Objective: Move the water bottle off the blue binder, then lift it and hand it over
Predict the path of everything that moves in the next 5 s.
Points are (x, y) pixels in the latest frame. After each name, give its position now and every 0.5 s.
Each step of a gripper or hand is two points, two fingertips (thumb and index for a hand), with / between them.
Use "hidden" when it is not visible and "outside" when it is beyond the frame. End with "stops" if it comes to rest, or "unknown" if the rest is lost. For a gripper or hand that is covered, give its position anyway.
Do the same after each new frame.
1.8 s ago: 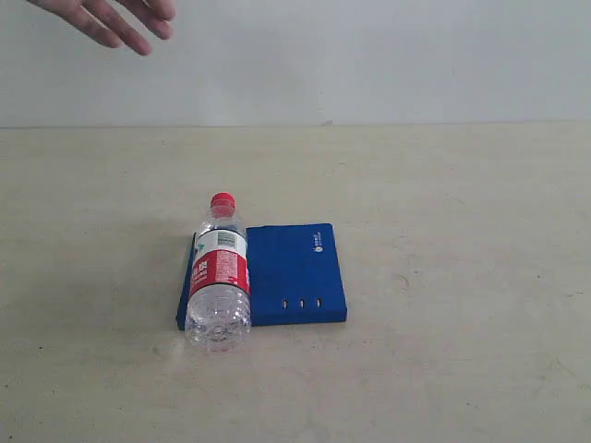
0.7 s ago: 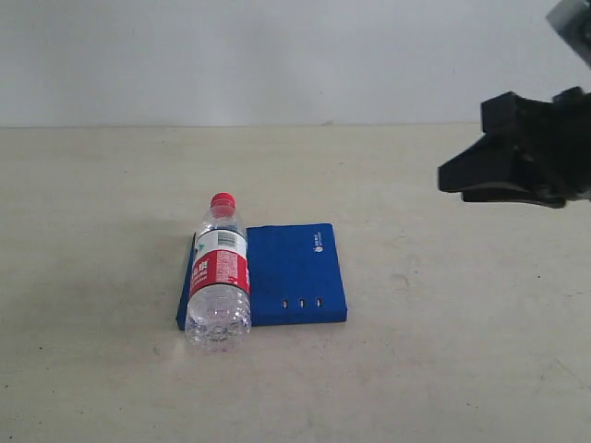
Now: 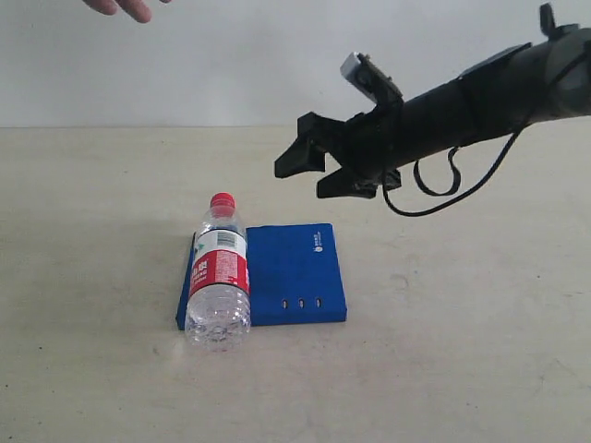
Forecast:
clear water bottle with red cap and label: (219, 273) (219, 273) (219, 273) (196, 271) (205, 256) (338, 191) (434, 143) (476, 119) (467, 122) (462, 133) (456, 140)
human hand: (164, 0)/(167, 0) (148, 3)/(185, 10) outside outside outside outside outside outside (229, 6)/(258, 5) outside outside
robot's right gripper: (278, 167)/(316, 185) (266, 179)/(303, 195) (200, 179)/(240, 190) (211, 210)/(239, 220) (227, 142)/(247, 148) (359, 105)/(379, 104) (486, 58)/(508, 46) (499, 40)/(522, 26) (482, 43)/(505, 31) (466, 63)/(493, 44) outside

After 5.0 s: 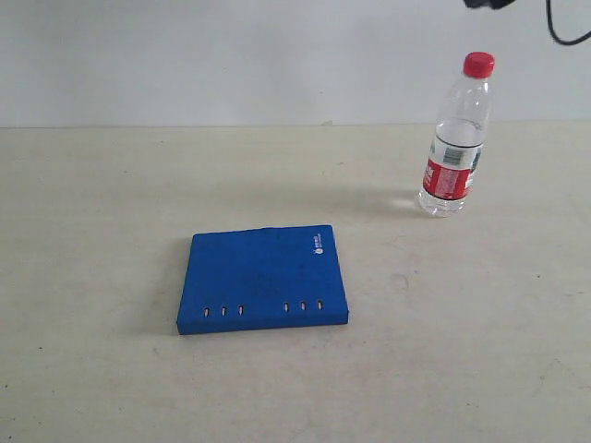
robot's left gripper: outside outside outside outside outside outside (66, 289)/(69, 290) (172, 298)/(179, 298) (166, 276)/(202, 276) (169, 281)/(204, 278) (169, 281)/(204, 278)
robot's right gripper: outside outside outside outside outside outside (502, 317)/(502, 317) (375, 309)/(416, 299) (367, 245)/(410, 254) (331, 230)/(369, 227) (330, 260)/(366, 271)

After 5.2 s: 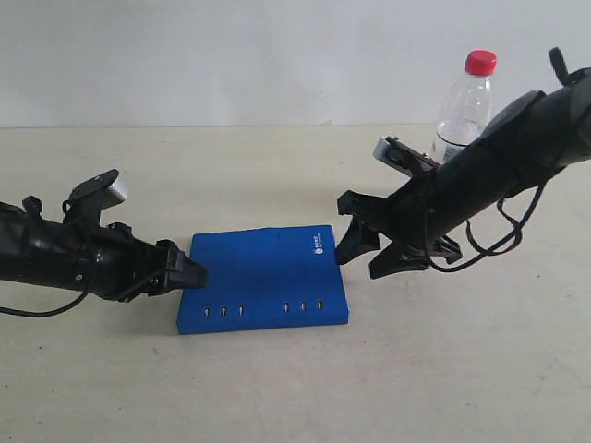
blue ring binder: (263, 279) (263, 279) (251, 272) (248, 259) (247, 226) (232, 197) (224, 180) (246, 180) (248, 185) (255, 228) (256, 237)
robot's left gripper: (169, 281)/(204, 278) (172, 281)/(207, 277) (172, 280)/(207, 276) (175, 261)/(208, 256) (106, 235)/(150, 230) (192, 262)/(220, 228) (207, 237)/(231, 199) (196, 219)/(221, 183) (195, 217)/(222, 187) (200, 257)/(225, 222) (198, 246)/(223, 212)
robot's right gripper: (333, 257)/(366, 270) (321, 280)/(347, 295) (302, 275)/(321, 290) (289, 285)/(296, 290) (295, 255)/(295, 255) (272, 200)/(273, 200) (254, 180)/(254, 180) (209, 203)/(209, 203) (207, 208)/(207, 208) (176, 226)/(177, 226) (256, 202)/(258, 205)

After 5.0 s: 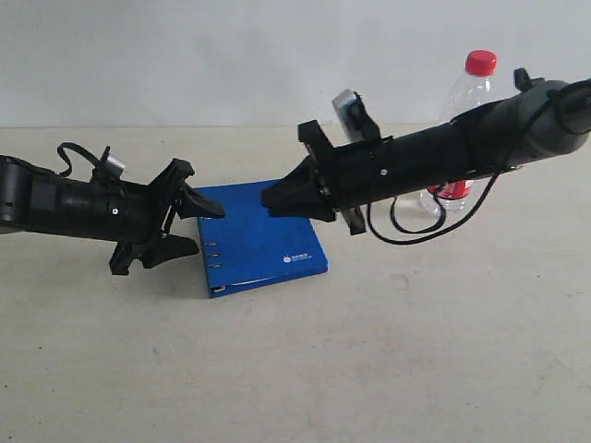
blue ring binder: (256, 237) (256, 237) (256, 235) (257, 232) (258, 231) (262, 210) (285, 210) (309, 211) (313, 213) (314, 218) (308, 224)
robot's left gripper: (198, 246)/(223, 212) (198, 251)/(224, 221) (202, 251)/(228, 221) (201, 260)/(229, 233) (191, 255)/(220, 231) (218, 249)/(238, 219) (244, 217)/(256, 193) (289, 211)/(302, 189) (229, 198)/(241, 178) (227, 201)/(238, 180) (220, 209)/(234, 190)
robot's right gripper: (263, 199)/(268, 206) (309, 212)/(343, 228) (287, 229)/(313, 247) (287, 230)/(297, 238) (289, 236)/(289, 236) (277, 197)/(278, 197) (303, 241)/(303, 242) (319, 248)/(319, 249) (316, 244)/(320, 246) (303, 200)/(328, 213) (301, 198)/(302, 198)

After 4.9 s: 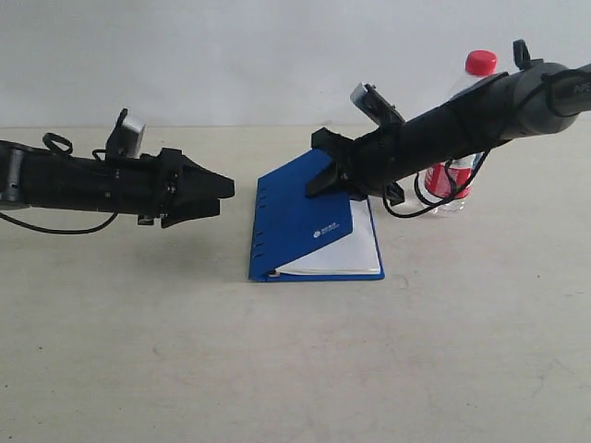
blue ring binder: (312, 219) (297, 231) (289, 214) (304, 228) (294, 215) (288, 195) (286, 217) (286, 213) (272, 206) (267, 204) (261, 203)
robot's left gripper: (222, 207)/(236, 189) (232, 219)/(238, 194) (228, 218)/(232, 192) (234, 220)/(240, 195) (228, 218)/(233, 193) (237, 219)/(243, 195) (246, 223)/(252, 200) (248, 215)/(251, 206) (230, 208)/(232, 199) (228, 208)/(230, 199) (225, 207)/(227, 198)
robot's right gripper: (309, 193)/(311, 194) (285, 193)/(285, 193) (281, 176)/(281, 176) (299, 199)/(300, 199) (287, 185)/(287, 185) (283, 160)/(284, 160) (291, 202)/(291, 202) (285, 203)/(309, 213) (332, 178)/(359, 188) (342, 216)/(369, 224) (323, 235)/(324, 235)

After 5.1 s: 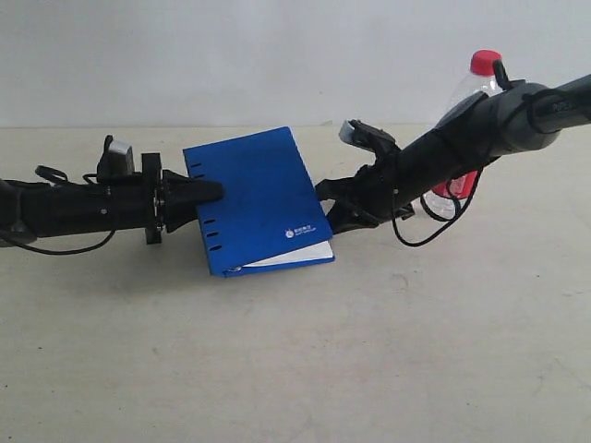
blue ring binder: (260, 203) (248, 220) (232, 214) (208, 199) (155, 152) (105, 116) (195, 37) (242, 48) (244, 52) (271, 45) (284, 40)
robot's left gripper: (224, 206)/(226, 197) (232, 216)/(239, 188) (232, 206)/(235, 196) (206, 191)/(211, 185) (143, 143)/(156, 143) (68, 83)/(87, 83) (46, 75)/(88, 73) outside outside outside outside
robot's right gripper: (321, 235)/(322, 235) (302, 250)/(302, 250) (298, 235)/(298, 235) (316, 195)/(316, 195) (315, 116)/(315, 116) (318, 72)/(318, 72) (317, 81)/(317, 81) (321, 70)/(321, 70) outside outside outside

